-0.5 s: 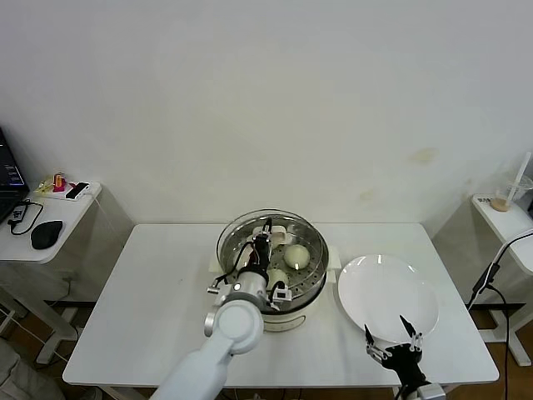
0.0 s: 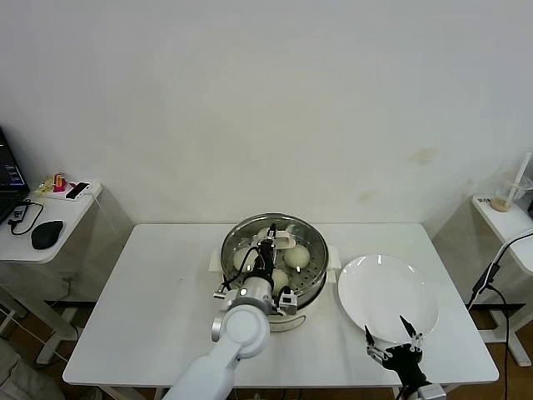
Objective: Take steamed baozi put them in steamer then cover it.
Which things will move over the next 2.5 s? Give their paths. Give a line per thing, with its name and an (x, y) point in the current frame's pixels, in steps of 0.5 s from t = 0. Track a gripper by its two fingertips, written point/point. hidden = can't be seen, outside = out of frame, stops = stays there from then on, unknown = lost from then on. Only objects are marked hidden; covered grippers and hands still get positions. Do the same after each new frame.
robot's left gripper: (275, 227)/(275, 229) (277, 229)/(277, 231) (277, 226)/(278, 236) (271, 230)/(276, 254) (221, 245)/(249, 266) (153, 289)/(193, 292)
robot's right gripper: (401, 317)/(368, 324) (400, 316)/(367, 324) (399, 317)/(366, 325) (404, 319)/(370, 327) (405, 318)/(371, 325) (413, 325)/(377, 332)

